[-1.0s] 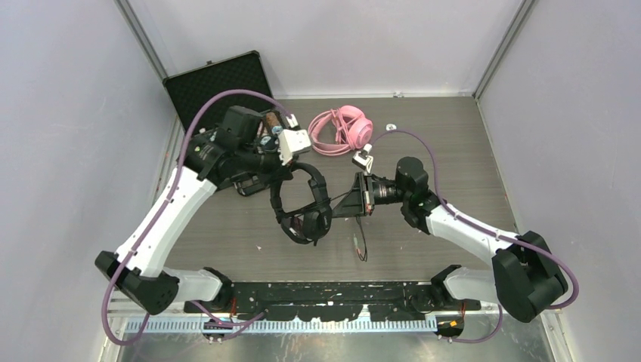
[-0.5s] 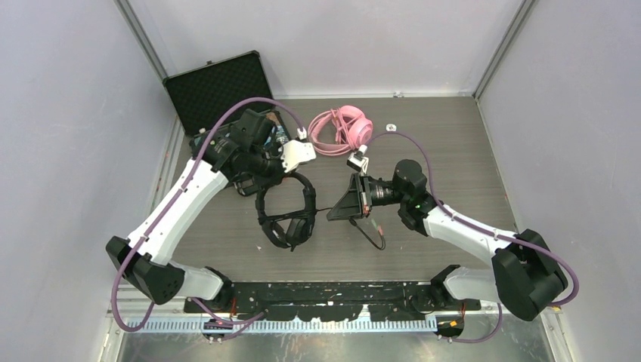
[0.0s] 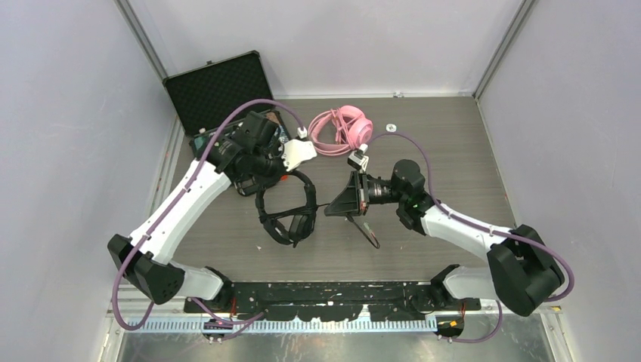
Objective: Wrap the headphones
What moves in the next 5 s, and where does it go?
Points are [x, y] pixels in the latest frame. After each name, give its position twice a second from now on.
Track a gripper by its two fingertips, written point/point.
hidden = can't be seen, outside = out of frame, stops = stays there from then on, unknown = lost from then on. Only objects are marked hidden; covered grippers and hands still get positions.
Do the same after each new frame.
black headphones with cable: [286, 208] [285, 204] [287, 197] [291, 189] [295, 181] [297, 175] [299, 171] [299, 172] [301, 183] [308, 200] [313, 205]
robot's left gripper: [277, 178]/[278, 179] [269, 175]/[270, 176] [262, 177]/[263, 178] [262, 180]/[264, 180] [263, 180]/[265, 180] [265, 175]/[266, 175] [270, 175]/[272, 174] [272, 181]/[273, 181] [274, 194]/[275, 194] [284, 210]/[285, 210] [288, 215]/[289, 214]
robot's right gripper: [325, 211]/[325, 211] [314, 196]/[314, 197] [312, 187]/[312, 188] [311, 177]/[311, 179] [304, 176]/[306, 178] [302, 185]/[303, 186] [298, 181]/[299, 181] [301, 183]/[302, 183] [300, 192]/[301, 191] [310, 208]/[310, 208] [315, 214]/[317, 213]

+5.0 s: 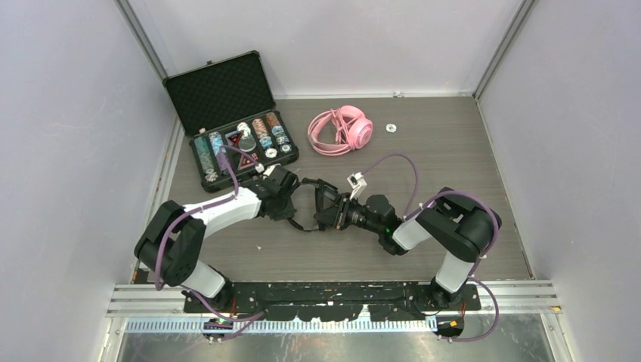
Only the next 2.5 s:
robot's left gripper: [289, 215]/[290, 215] [291, 215]/[292, 214] [287, 214]/[301, 210] [277, 174]/[306, 170] [258, 173]/[284, 176] [253, 182]/[279, 186]
robot's right gripper: [315, 214]/[317, 214] [323, 217]/[330, 216] [340, 191]/[355, 190] [360, 182]/[384, 184] [388, 176]/[413, 180] [393, 180]/[415, 184]

